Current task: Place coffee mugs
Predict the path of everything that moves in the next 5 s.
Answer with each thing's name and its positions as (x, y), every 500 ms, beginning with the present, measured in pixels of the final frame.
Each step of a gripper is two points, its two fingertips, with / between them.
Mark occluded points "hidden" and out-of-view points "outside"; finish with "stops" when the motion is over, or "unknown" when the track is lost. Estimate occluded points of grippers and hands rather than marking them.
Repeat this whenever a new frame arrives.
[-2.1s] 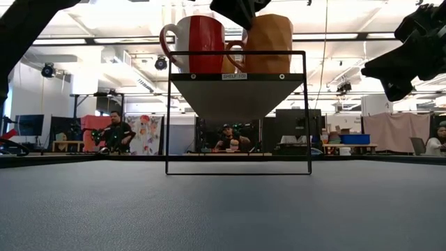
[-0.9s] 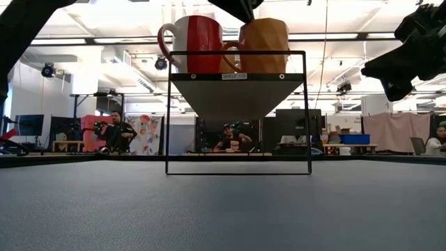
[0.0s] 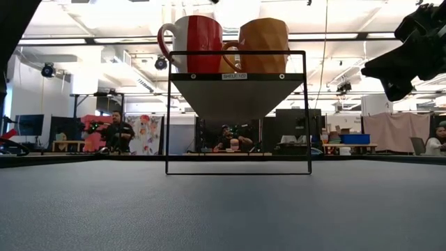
red and white mug: (194, 45) (194, 45) (194, 45) (194, 45) (194, 45) (194, 45) (198, 43) (203, 43) stops
robot's left gripper: outside (203, 12)/(198, 5) (197, 22)/(194, 15) (199, 26)/(197, 21) (197, 26)/(195, 21) (197, 25)/(196, 22) (195, 21)/(195, 20) (198, 17)/(198, 17) (202, 18)/(201, 16) (198, 14)/(196, 8) outside

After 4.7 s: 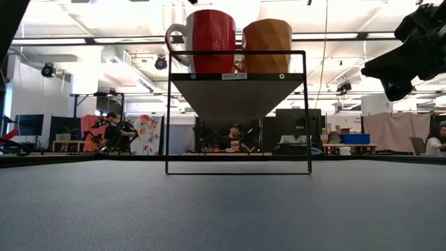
robot's left gripper: (193, 3)/outside (150, 10)/(147, 6) (119, 56)/(116, 52) (124, 71)/(122, 68) (120, 89)/(118, 86) (121, 87)/(118, 84) (118, 61)/(116, 56) (110, 34)/(106, 28) (109, 32)/(106, 26) (110, 35)/(107, 29) (112, 38)/(109, 32)

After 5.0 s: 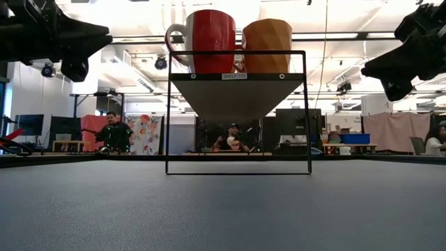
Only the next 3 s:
robot's left gripper: (112, 38)/(109, 33) (113, 42)/(110, 36) (114, 45)/(112, 40) (116, 50)/(113, 45) stops

